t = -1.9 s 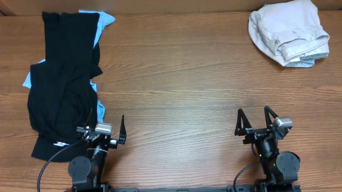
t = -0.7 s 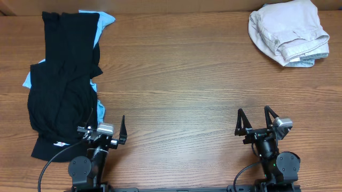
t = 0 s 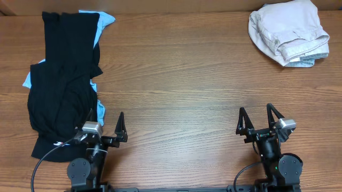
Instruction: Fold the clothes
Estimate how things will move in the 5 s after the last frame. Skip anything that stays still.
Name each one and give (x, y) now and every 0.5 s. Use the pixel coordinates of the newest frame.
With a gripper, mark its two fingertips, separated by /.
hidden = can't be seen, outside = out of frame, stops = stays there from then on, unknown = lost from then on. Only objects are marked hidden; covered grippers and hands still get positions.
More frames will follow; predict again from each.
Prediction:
black t-shirt: (63, 101) (63, 101) (63, 101) (63, 101) (63, 101) (63, 101) (63, 101) (63, 101) (63, 101) (71, 82) (103, 52)
robot's left gripper: (93, 110)/(121, 112) (85, 102)/(116, 104) (92, 87)/(120, 90) (92, 99)/(116, 98) (91, 104)/(105, 102) (93, 105)/(102, 104) (91, 103)/(101, 102) (92, 98)/(96, 98) (95, 102)/(95, 102) (86, 53)/(86, 53) outside
robot's right gripper: (242, 108)/(268, 104) (239, 100)/(266, 92) (220, 70)/(240, 66) (203, 81)/(213, 80) (182, 89)/(194, 85) (182, 88)/(194, 85) (182, 88)/(194, 85) (182, 88)/(194, 85) (182, 88)/(194, 85) (200, 76)/(209, 75) (209, 74)/(220, 71)

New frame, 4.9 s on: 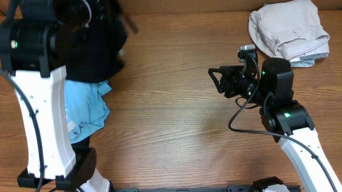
black t-shirt: (87, 49) (169, 61) (181, 64) (167, 52) (168, 54) (169, 56) (166, 57) (163, 57) (164, 60) (174, 58) (168, 75)
robot's right gripper: (210, 72)/(220, 69) (208, 84)/(221, 81) (209, 91)/(221, 84) (187, 101)/(199, 90) (162, 97)/(177, 90) (187, 74)/(202, 72) (164, 80)/(179, 72) (140, 79)/(158, 72) (154, 79)/(157, 79) (201, 63)/(202, 63) (299, 66)/(300, 66)

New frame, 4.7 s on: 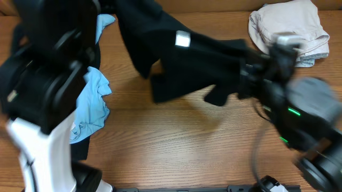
black t-shirt: (179, 56) (161, 88) (160, 101) (175, 92) (174, 91) (174, 91) (174, 91) (174, 91) (174, 84) (166, 75) (160, 72)
robot's left gripper: outside (6, 10)/(6, 10) outside (137, 1)/(155, 6) (117, 11)/(146, 15) (111, 35)/(146, 41) (144, 94)/(169, 101) (150, 111)/(171, 120) (144, 103)/(165, 113) (107, 73)/(129, 79) (120, 61)/(145, 68)
robot's right gripper: (245, 50)/(246, 50) (295, 72)/(296, 72) (249, 50)/(249, 50) (228, 36)/(245, 38) (232, 37)/(261, 40) (251, 63)/(285, 71) (238, 75)/(267, 84) (229, 77)/(256, 85) (228, 77)/(254, 85) (225, 74)/(250, 82) (225, 74)/(249, 81)

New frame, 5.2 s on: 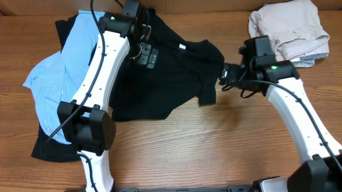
black t-shirt: (160, 72) (160, 72) (160, 72) (163, 73) (171, 76) (176, 77) stops
robot's left gripper: (126, 57)/(152, 64) (129, 53)/(155, 59) (129, 53)/(155, 59) (129, 54)/(155, 59) (134, 66)/(160, 73) (150, 102)/(172, 112) (154, 89)/(175, 99) (161, 78)/(179, 91) (190, 71)/(204, 89) (196, 81)/(208, 101) (175, 77)/(198, 94)
robot's right gripper: (219, 78)/(242, 82) (197, 95)/(216, 91) (200, 98)/(214, 94) (223, 102)/(225, 102) (269, 95)/(272, 96) (273, 88)/(282, 95) (259, 84)/(270, 91) (256, 85)/(267, 91) stops

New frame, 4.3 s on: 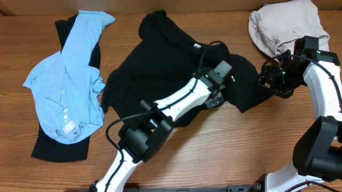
black t-shirt: (177, 77) (177, 77) (177, 77) (177, 77) (177, 77) (177, 77) (176, 78) (174, 78) (173, 79) (173, 81) (172, 84)
robot's left gripper: (201, 76)/(212, 97) (182, 74)/(202, 93) (162, 88)/(188, 102) (148, 133)/(172, 142) (152, 132)/(173, 139) (150, 127)/(171, 134) (155, 125)/(166, 130) (152, 130)/(152, 130) (151, 124)/(151, 124) (157, 131)/(160, 133) (160, 136)/(169, 143)

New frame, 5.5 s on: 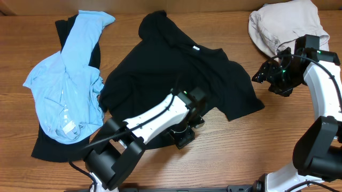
black t-shirt: (171, 84) (171, 84) (170, 83) (168, 82) (168, 80) (168, 80) (168, 80) (168, 80) (168, 80) (172, 75) (174, 69)
robot's left gripper: (172, 135)/(182, 147) (166, 121)/(176, 131) (152, 115)/(153, 115) (143, 110)/(145, 111) (137, 94)/(156, 101) (156, 120)/(169, 129) (148, 128)/(160, 133) (153, 124)/(161, 127) (153, 133)/(153, 133) (153, 88)/(153, 88) (136, 59)/(136, 59)
robot's right gripper: (253, 80)/(269, 89) (253, 80)/(269, 89) (253, 80)/(269, 89) (253, 80)/(269, 89) (253, 80)/(269, 90) (253, 80)/(270, 90) (253, 81)/(270, 90) (253, 80)/(270, 89) (253, 80)/(268, 89) (246, 89)/(259, 97) (239, 107)/(251, 114)

